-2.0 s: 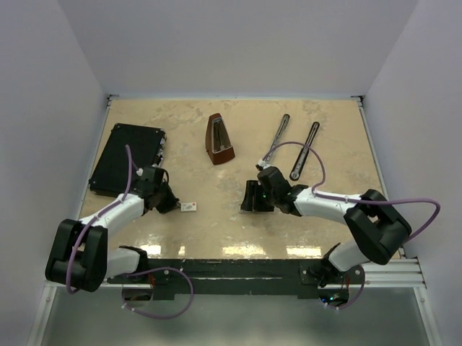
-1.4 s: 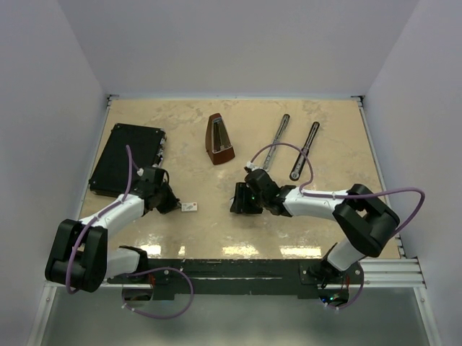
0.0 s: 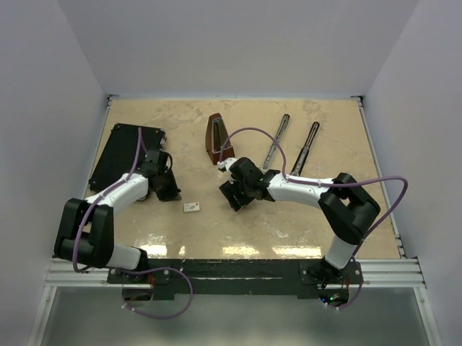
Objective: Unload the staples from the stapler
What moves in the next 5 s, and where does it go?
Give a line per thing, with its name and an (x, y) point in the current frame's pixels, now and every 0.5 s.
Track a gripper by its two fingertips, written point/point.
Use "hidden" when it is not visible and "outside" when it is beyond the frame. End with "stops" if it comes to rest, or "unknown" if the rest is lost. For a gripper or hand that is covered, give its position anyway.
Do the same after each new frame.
robot's left gripper: (180, 198)/(180, 198) (186, 195)/(186, 195) (195, 199)/(195, 199) (199, 203)/(199, 203) (195, 199)/(195, 199) (177, 194)/(180, 193) (175, 196)/(178, 194) (174, 199)/(179, 197) stops
robot's right gripper: (232, 206)/(244, 196) (228, 206)/(238, 197) (227, 207)/(236, 199) (223, 211)/(231, 204) (218, 216)/(228, 207) (223, 215)/(232, 206) (224, 215)/(231, 209) (207, 222)/(213, 215) (212, 224)/(218, 217) (214, 225)/(218, 220) (207, 225)/(211, 220)

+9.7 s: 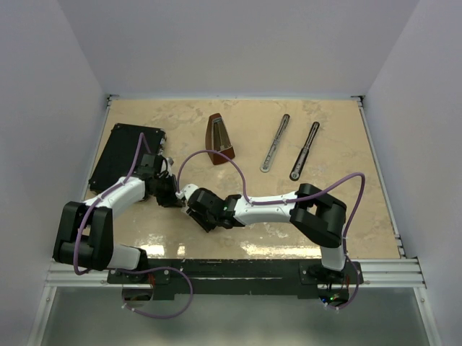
robot's right gripper: (202, 224)/(206, 219) (201, 224)/(205, 219) (200, 223)/(204, 219) (198, 221)/(202, 217) (198, 223)/(207, 214) (208, 227)/(217, 218) (205, 225)/(214, 217) (200, 221)/(209, 213) (199, 219)/(207, 212) (200, 215)/(209, 209) (210, 216)/(220, 210)

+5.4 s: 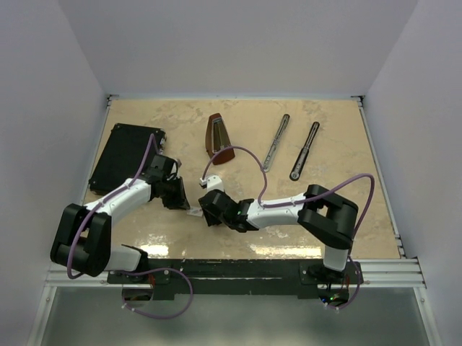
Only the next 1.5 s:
robot's left gripper: (187, 207)/(189, 207) (190, 209)/(191, 209) (191, 180)/(195, 179) (176, 146)/(195, 152)
robot's right gripper: (207, 215)/(216, 210) (202, 208)/(212, 205) (221, 196)/(235, 192) (243, 157)/(267, 151)

